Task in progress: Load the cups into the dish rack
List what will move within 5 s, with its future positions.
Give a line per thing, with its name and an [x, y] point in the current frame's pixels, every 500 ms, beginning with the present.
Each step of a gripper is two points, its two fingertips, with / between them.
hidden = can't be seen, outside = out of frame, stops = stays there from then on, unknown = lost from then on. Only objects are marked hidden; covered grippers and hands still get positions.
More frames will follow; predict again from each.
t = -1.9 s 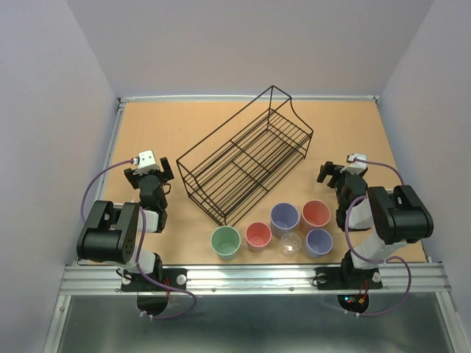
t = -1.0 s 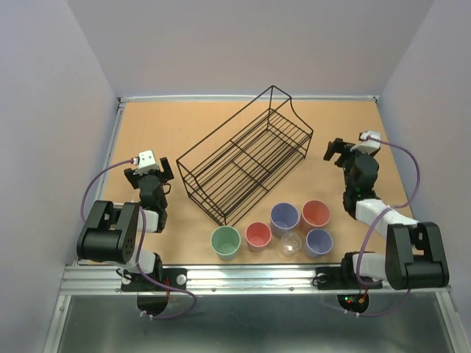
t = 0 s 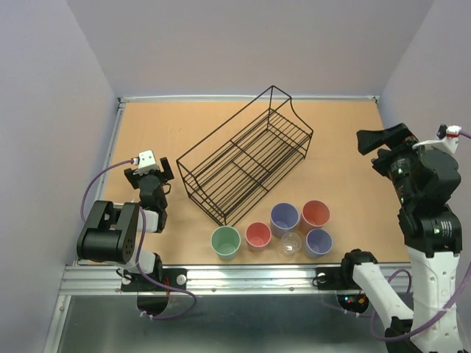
large pink cup: [314, 216] [314, 216] [314, 216] [314, 216] [315, 215] [316, 199] [333, 163] [305, 168] [303, 142] [309, 138] [309, 145]
robot's left gripper: [138, 168]/[161, 162] [138, 168]/[161, 162] [138, 168]/[161, 162] [138, 168]/[161, 162] [138, 168]/[161, 162] [137, 166]/[160, 159] [116, 124]/[144, 114] [158, 110]/[179, 102] [244, 147]/[255, 145] [289, 153]/[301, 152] [276, 137]/[281, 137]
robot's right gripper: [363, 131]/[381, 148] [325, 168]/[345, 182] [330, 185]/[348, 198] [319, 218]/[335, 231] [321, 213]/[328, 218] [330, 204]/[330, 204] [348, 170]/[348, 170] [323, 173]/[323, 173] [321, 149]/[321, 149] [324, 147]/[324, 147] [323, 155]/[323, 155]

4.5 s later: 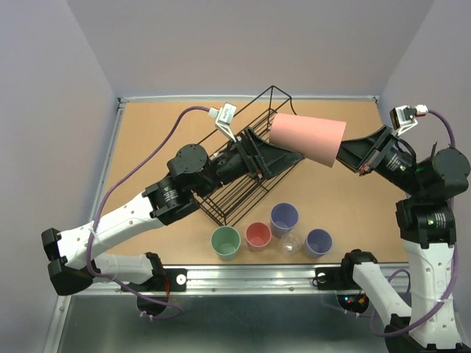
large pink cup: [309, 138] [309, 145] [309, 152] [304, 156] [256, 151] [208, 146] [198, 146] [198, 147] stops
robot's left gripper: [289, 153]/[301, 152] [276, 137]/[281, 137] [292, 141]/[299, 142] [284, 143]/[292, 144] [201, 125]/[220, 123] [187, 135]/[208, 133] [187, 135]/[208, 133] [189, 135]/[209, 132] [186, 139]/[209, 135] [185, 147]/[210, 141] [182, 149]/[207, 143]
robot's right gripper: [324, 147]/[324, 147] [323, 155]/[323, 155] [322, 153]/[322, 153] [320, 154]/[319, 155] [318, 160]/[317, 162] [316, 164]/[315, 167] [314, 166]/[314, 168] [313, 166]/[313, 169] [313, 167]/[313, 170] stops

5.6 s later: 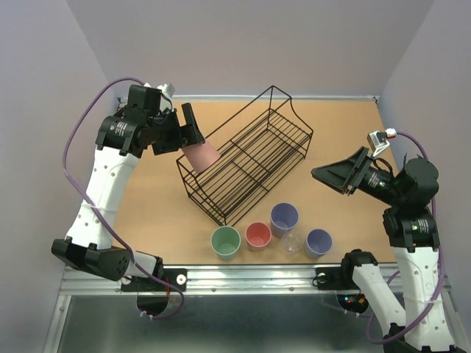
large lavender cup: [284, 220] [284, 220] [284, 220] [284, 220] [283, 219] [279, 216] [283, 208] [286, 145] [294, 66] [291, 54] [278, 65]
robot's left gripper: [179, 148]/[204, 141] [170, 146]/[196, 138] [165, 127]/[188, 119] [215, 111]/[238, 105] [214, 110]/[238, 104] [207, 112]/[233, 107] [206, 111]/[232, 109] [226, 85]/[246, 81] [247, 60]/[259, 48] [257, 46]/[264, 37] [267, 47]/[272, 40]
robot's right gripper: [312, 171]/[312, 174] [312, 171]/[312, 175] [309, 193]/[318, 200] [302, 210]/[314, 216] [289, 206]/[302, 210] [288, 214]/[291, 215] [299, 211]/[299, 211] [303, 152]/[303, 152] [297, 85]/[297, 85] [294, 76]/[294, 76] [283, 82]/[283, 82]

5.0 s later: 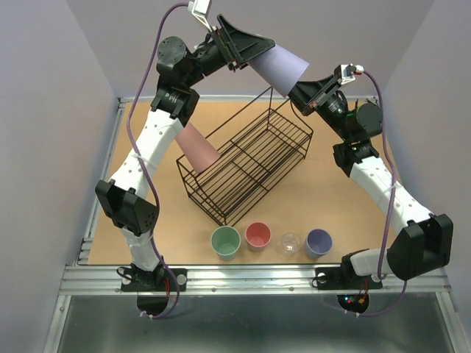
large lavender cup: [277, 65] [277, 65] [229, 73] [224, 98] [235, 112] [233, 115] [233, 118] [232, 120] [230, 122] stops
robot's left gripper: [268, 48]/[273, 41] [266, 48]/[271, 43] [209, 50]/[222, 44] [217, 85]/[233, 81] [225, 98]/[244, 96] [226, 107]/[245, 105] [225, 107]/[244, 105] [222, 110]/[245, 108] [214, 110]/[238, 107] [211, 108]/[236, 106] [202, 99]/[228, 97]
robot's right gripper: [283, 81]/[283, 81] [281, 81]/[279, 83] [276, 114]/[278, 122] [274, 130]/[279, 139] [274, 137]/[279, 146] [275, 137]/[280, 146] [275, 138]/[280, 146] [274, 140]/[280, 149] stops

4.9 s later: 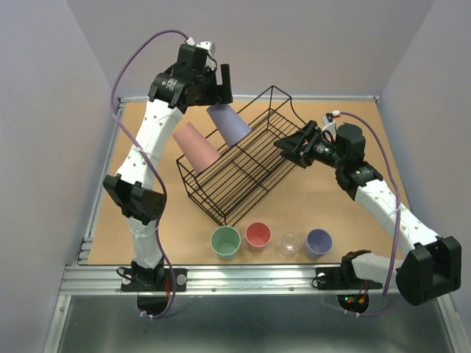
large green cup: [226, 243] [226, 243] [226, 243] [226, 243] [226, 243] [226, 244] [225, 248] [227, 248] [220, 180] [251, 66] [252, 59]
robot's left gripper: [206, 102]/[232, 99] [183, 85]/[211, 80] [145, 50]/[177, 39] [159, 63]/[189, 53] [148, 72]/[179, 62] [148, 86]/[177, 75] [148, 86]/[177, 75] [147, 84]/[177, 73] [138, 55]/[170, 44] [201, 37]/[219, 34] [213, 39]/[217, 38]
robot's right gripper: [274, 144]/[280, 153] [274, 147]/[281, 156] [257, 196]/[272, 194] [239, 231]/[251, 222] [233, 238]/[245, 229] [233, 235]/[242, 228] [231, 236]/[236, 232] [233, 237]/[233, 237] [240, 162]/[240, 162] [275, 71]/[275, 71] [271, 66]/[271, 66]

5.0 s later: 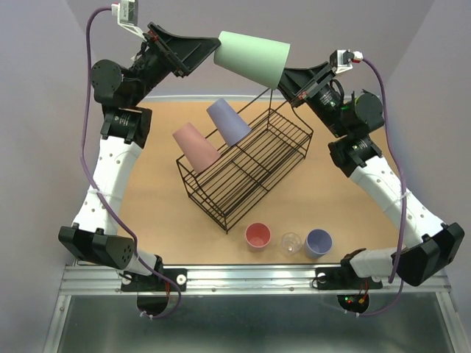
large green cup: [252, 59] [254, 56] [255, 55] [258, 55] [258, 55] [252, 63] [252, 63] [252, 57] [251, 50] [250, 69] [252, 76]
robot's left gripper: [213, 39]/[217, 38] [222, 45]/[218, 46] [232, 48]/[229, 50] [238, 48]/[236, 48] [239, 49]/[237, 49] [239, 49]/[237, 50] [238, 49]/[236, 52] [236, 50]/[235, 52] [234, 38]/[238, 38] [238, 55]/[246, 52] [240, 65]/[249, 62]
robot's right gripper: [271, 66]/[271, 66] [269, 63]/[269, 63] [268, 64]/[268, 64] [266, 69]/[266, 69] [266, 70]/[266, 70] [265, 73]/[265, 73] [265, 73]/[265, 73] [264, 72]/[264, 72] [283, 88]/[281, 97] [294, 138]/[299, 147] [294, 148]/[301, 158]

